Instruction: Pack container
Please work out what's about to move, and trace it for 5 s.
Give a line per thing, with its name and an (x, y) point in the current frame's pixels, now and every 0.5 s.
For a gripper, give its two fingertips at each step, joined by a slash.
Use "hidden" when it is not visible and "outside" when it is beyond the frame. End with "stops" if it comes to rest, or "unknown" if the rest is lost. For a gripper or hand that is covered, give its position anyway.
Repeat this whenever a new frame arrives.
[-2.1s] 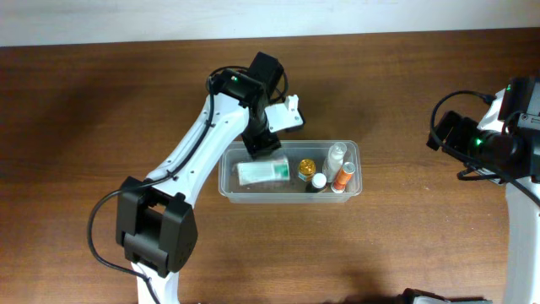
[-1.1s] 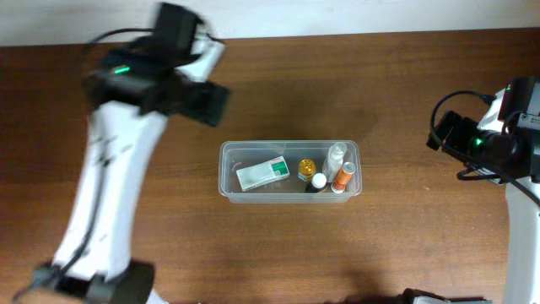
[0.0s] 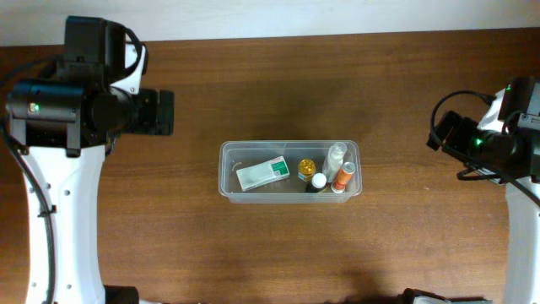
robot's left gripper: (111, 105)/(167, 110) (83, 118)/(144, 119) (111, 183)/(164, 183) (130, 214)/(178, 215) (139, 218)/(184, 219) stops
robot's right gripper: (432, 134)/(474, 158) (432, 134)/(474, 158) (432, 134)/(474, 158) (432, 134)/(474, 158) (432, 134)/(474, 158) (432, 134)/(474, 158) (432, 142)/(476, 165) (440, 125)/(499, 122) (391, 196)/(438, 189) (378, 209)/(420, 201) (375, 212)/(416, 203)

